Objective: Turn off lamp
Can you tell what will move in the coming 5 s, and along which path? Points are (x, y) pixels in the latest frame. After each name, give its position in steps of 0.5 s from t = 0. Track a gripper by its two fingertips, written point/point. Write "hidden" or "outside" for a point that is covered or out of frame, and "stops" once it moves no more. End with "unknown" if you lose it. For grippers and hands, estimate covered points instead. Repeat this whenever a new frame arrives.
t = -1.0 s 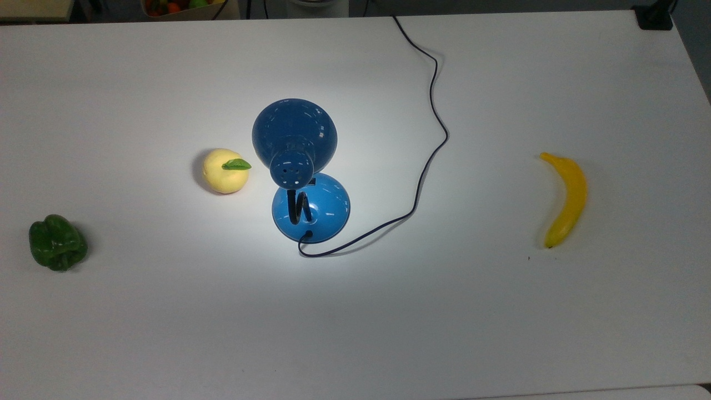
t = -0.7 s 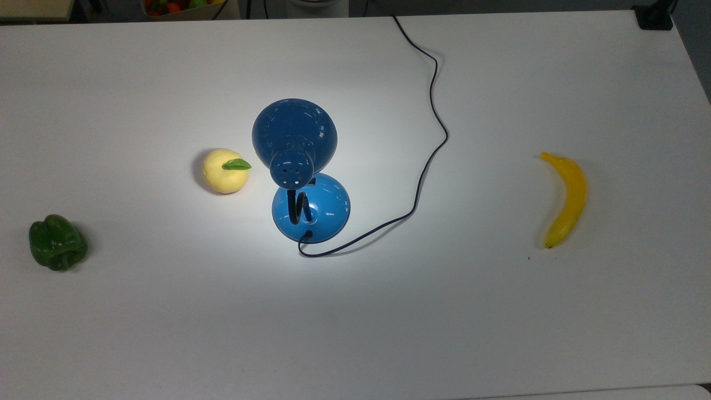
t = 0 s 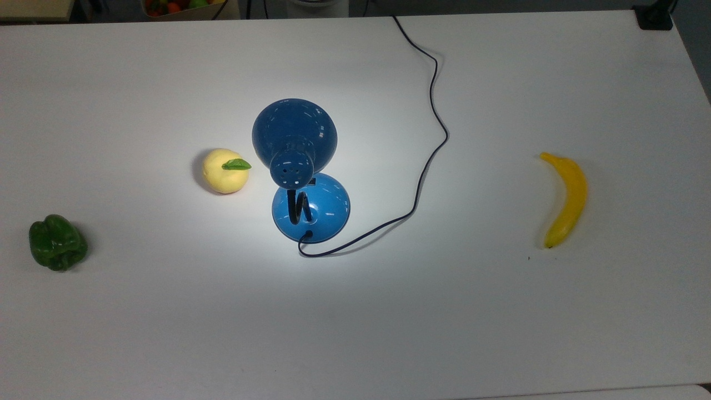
robot gripper: outside outside outside (262, 37)/(268, 37) (279, 78)/(284, 78) (296, 116)/(301, 116) (305, 146)/(311, 146) (304, 157)/(310, 157) (303, 164)/(309, 164) (303, 168)/(309, 168) (303, 173)/(309, 173)

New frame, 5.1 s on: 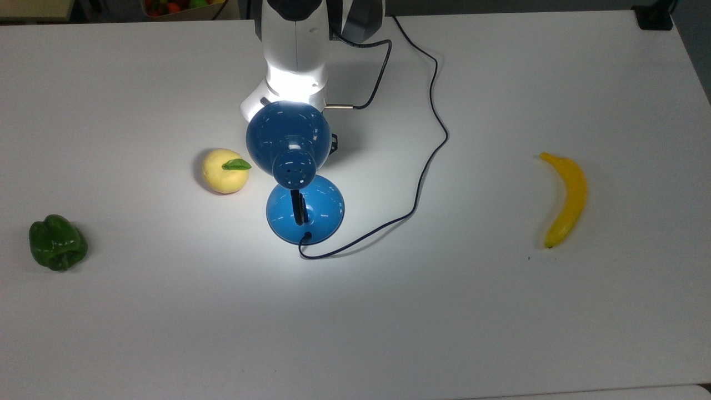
robot gripper: (303, 174)/(309, 174) (304, 177)/(309, 177) (304, 179)/(309, 179) (304, 180)/(309, 180) (304, 180)/(308, 180) (299, 173)/(304, 173) (291, 148)/(296, 148) (284, 103)/(289, 103) (278, 66)/(284, 66) (276, 42)/(281, 42) (272, 26)/(296, 28)

